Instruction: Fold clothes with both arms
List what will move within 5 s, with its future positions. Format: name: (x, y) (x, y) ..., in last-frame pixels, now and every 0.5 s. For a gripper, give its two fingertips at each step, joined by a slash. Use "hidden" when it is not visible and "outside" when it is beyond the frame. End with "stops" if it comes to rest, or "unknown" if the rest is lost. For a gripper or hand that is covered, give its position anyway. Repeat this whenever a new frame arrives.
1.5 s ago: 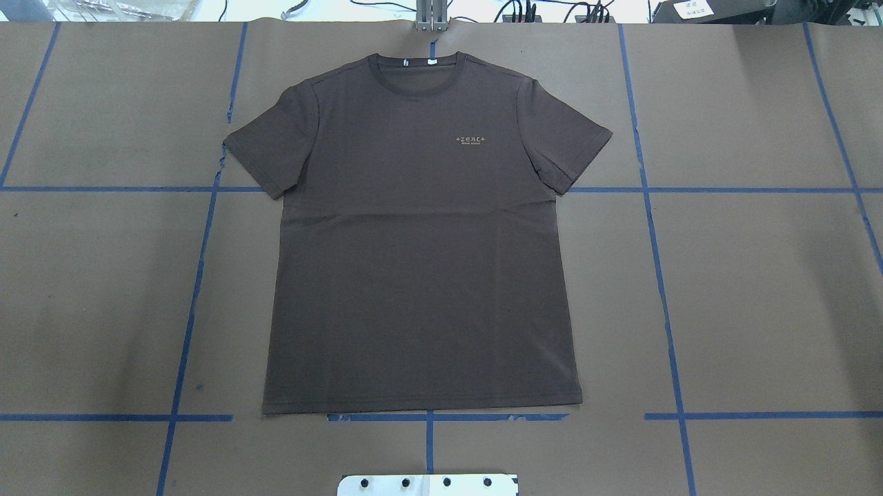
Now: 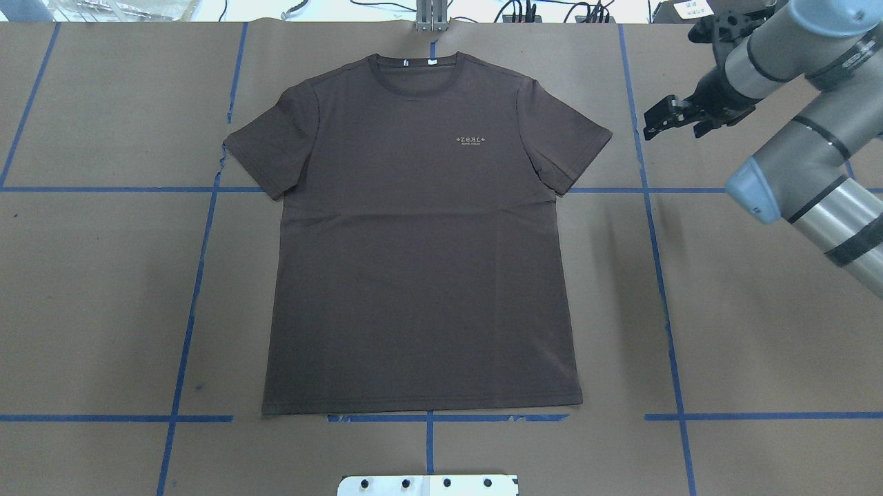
robot's left gripper: outside outside outside outside outside outside outside outside outside outside (19, 66)/(75, 76)
robot's right gripper: (649, 136)/(695, 134) (595, 126)/(639, 127) (585, 131)/(629, 131) (582, 140)/(622, 140) (584, 140)/(615, 140) (590, 132)/(593, 132) (564, 113)/(565, 113) (496, 108)/(497, 107) (480, 113)/(481, 113) (467, 113)/(481, 112) (447, 115)/(491, 117)

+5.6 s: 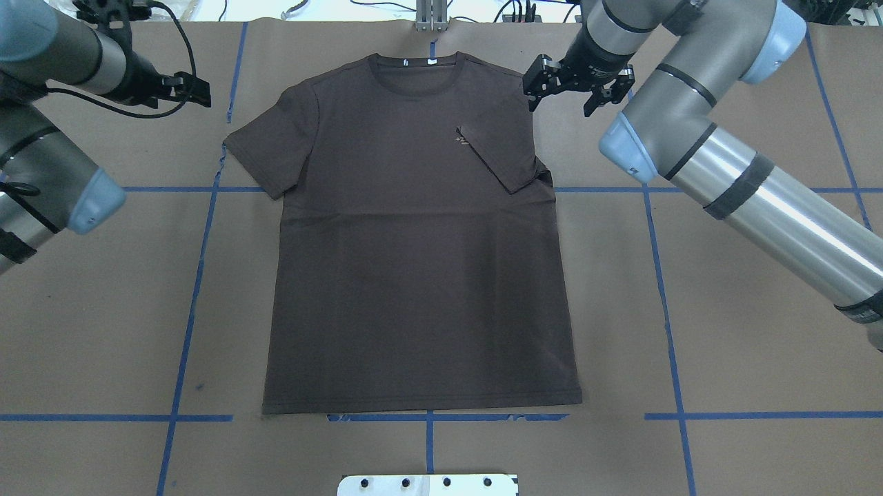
robot's left gripper: (162, 106)/(211, 105) (204, 135)/(249, 133) (212, 138)/(256, 135) (215, 141)/(255, 139) (223, 141)/(251, 140) (243, 137)/(246, 137) (285, 110)/(287, 110) (344, 118)/(346, 118) (367, 136)/(368, 136) (361, 136)/(392, 127) (304, 165)/(353, 160)
robot's right gripper: (533, 109)/(583, 114) (550, 112)/(600, 116) (550, 112)/(600, 116) (549, 113)/(599, 117) (548, 113)/(598, 117) (549, 114)/(599, 118) (552, 116)/(601, 120) (555, 118)/(605, 122) (557, 120)/(606, 124) (562, 127)/(611, 131) (560, 206)/(611, 214)

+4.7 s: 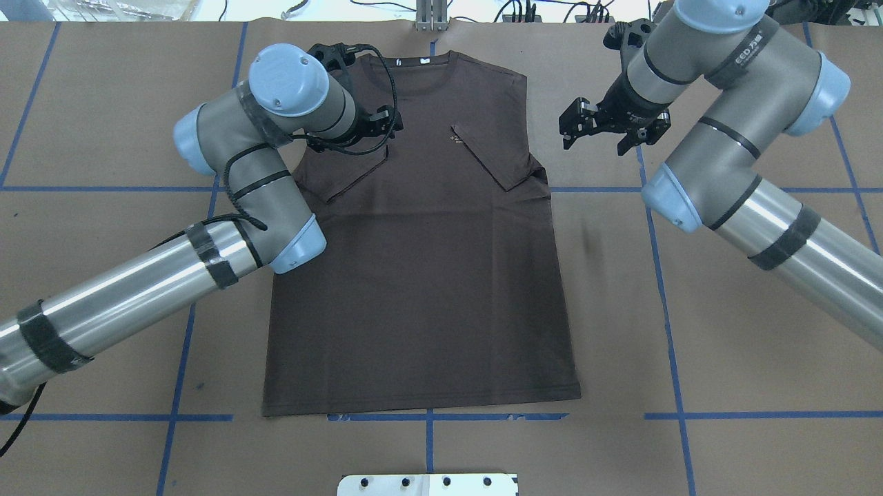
robot's left gripper: (342, 148)/(388, 137) (275, 177)/(327, 174) (263, 179)/(318, 177) (263, 177)/(318, 176) (264, 176)/(319, 175) (264, 177)/(320, 175) (264, 177)/(320, 175) (264, 187)/(319, 181) (283, 223)/(337, 208) (288, 225)/(342, 210) (291, 226)/(345, 211)
robot's right gripper: (566, 150)/(616, 156) (561, 269)/(613, 277) (555, 359)/(609, 367) (551, 385)/(604, 392) (551, 391)/(600, 397) (563, 396)/(584, 399) (570, 392)/(571, 392) (568, 380)/(569, 380) (571, 375)/(572, 375) (563, 374)/(591, 378) (560, 369)/(613, 378)

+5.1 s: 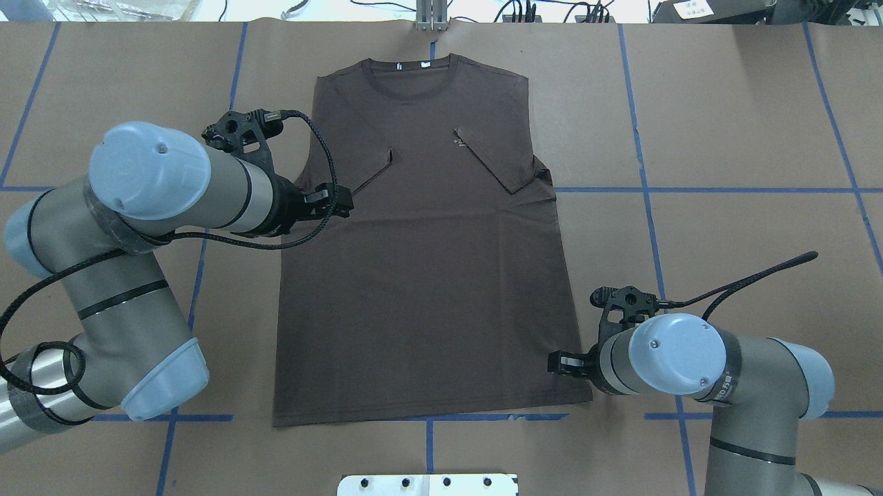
robot's left gripper: (291, 226)/(345, 211) (289, 226)/(343, 211) (289, 226)/(343, 211) (297, 260)/(349, 240) (279, 383)/(327, 354) (254, 429)/(304, 399) (255, 442)/(304, 413) (264, 441)/(298, 419) (273, 435)/(292, 423) (284, 423)/(285, 422) (278, 416)/(279, 415)
robot's right gripper: (560, 369)/(613, 378) (570, 378)/(595, 382) (582, 383)/(583, 383) (577, 372)/(578, 372) (573, 354)/(574, 354) stops

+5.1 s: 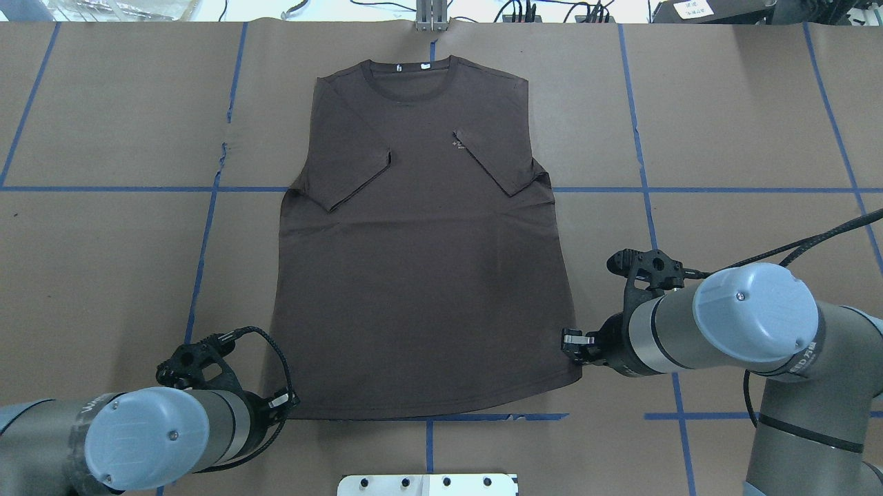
dark brown T-shirt: (422, 245) (426, 286) (427, 270) (427, 247) (428, 224) (422, 209) (417, 198) stops
robot's left gripper: (274, 417)/(275, 417) (258, 458)/(259, 458) (260, 457)/(262, 457) (252, 363)/(253, 362) (256, 246)/(257, 246) (261, 179)/(262, 178) (262, 145)/(263, 145) (275, 133)/(276, 133) (283, 126)/(284, 126) (271, 130)/(303, 117) (264, 133)/(312, 114)
robot's right gripper: (576, 359)/(577, 359) (592, 411)/(593, 411) (596, 421)/(597, 421) (597, 337)/(598, 338) (598, 224)/(599, 224) (566, 142)/(567, 142) (546, 109)/(547, 110) (556, 113)/(557, 114) (546, 111)/(548, 112) (542, 112)/(558, 116) (544, 154)/(591, 169)

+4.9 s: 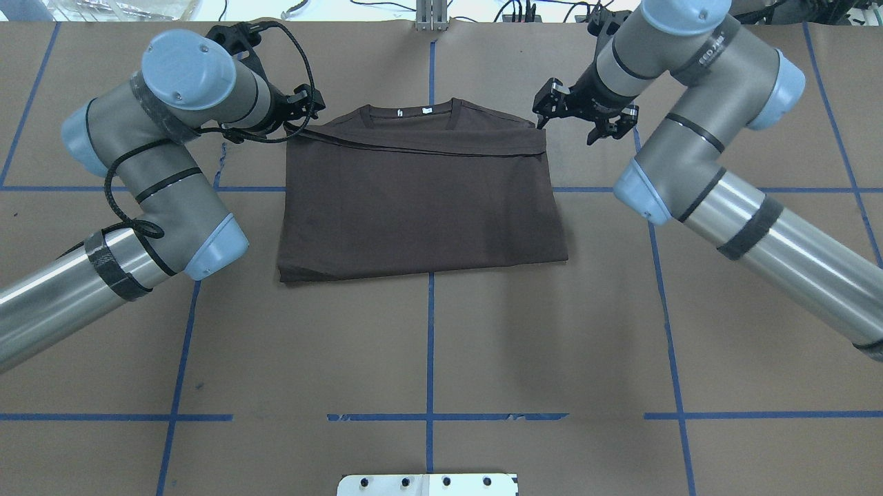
dark brown T-shirt: (421, 194) (421, 194) (421, 194) (421, 194) (420, 194) (435, 211) (490, 272) (530, 323) (538, 347) stops
robot's left gripper: (266, 133)/(313, 115) (257, 134)/(306, 115) (255, 134)/(304, 114) (248, 137)/(297, 118) (244, 139)/(294, 120) (245, 138)/(294, 119) (246, 138)/(296, 119) (264, 153)/(314, 134) (290, 200)/(341, 181) (339, 307)/(387, 281) (351, 344)/(394, 321)
robot's right gripper: (542, 128)/(585, 142) (537, 222)/(585, 236) (538, 236)/(584, 248) (543, 234)/(584, 246) (550, 242)/(564, 245) (554, 251)/(555, 251) (601, 331)/(601, 331) (651, 469)/(652, 469) (585, 440)/(621, 441) (568, 331)/(624, 341) (562, 302)/(617, 314)

